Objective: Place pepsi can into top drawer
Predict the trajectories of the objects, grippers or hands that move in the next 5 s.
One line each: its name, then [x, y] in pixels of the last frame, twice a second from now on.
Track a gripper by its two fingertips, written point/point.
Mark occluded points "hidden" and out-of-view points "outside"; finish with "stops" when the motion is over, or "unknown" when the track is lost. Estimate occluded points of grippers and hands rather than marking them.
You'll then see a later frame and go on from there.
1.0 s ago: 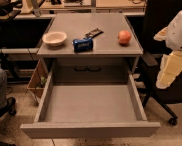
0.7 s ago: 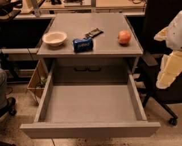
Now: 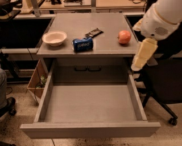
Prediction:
blue pepsi can: [83, 45] [83, 45] [83, 45] [83, 45] [83, 45] [83, 45] [83, 46] [85, 49] [90, 52] [97, 67] [96, 74]
robot gripper: [133, 29]/[135, 69] [115, 25]/[115, 61] [102, 25]/[101, 58] [92, 27]/[90, 58] [82, 29]/[79, 57] [81, 30]/[78, 57] [82, 37]/[80, 57] [85, 44]/[84, 57] [91, 47]/[90, 61] [96, 60]/[96, 76] [95, 67]/[96, 83]

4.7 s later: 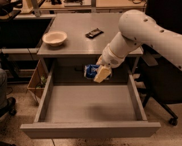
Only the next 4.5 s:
blue pepsi can: [98, 72] [96, 75] [94, 81] [92, 88] [92, 93] [92, 94] stops
robot gripper: [96, 65]/[97, 81] [94, 68]/[95, 84] [93, 74]/[93, 89] [92, 81]/[91, 96] [92, 87]/[91, 101] [92, 88]/[90, 102] [91, 88]/[90, 103] [91, 87]/[90, 106] [96, 83]/[95, 107] [104, 79]/[103, 107]

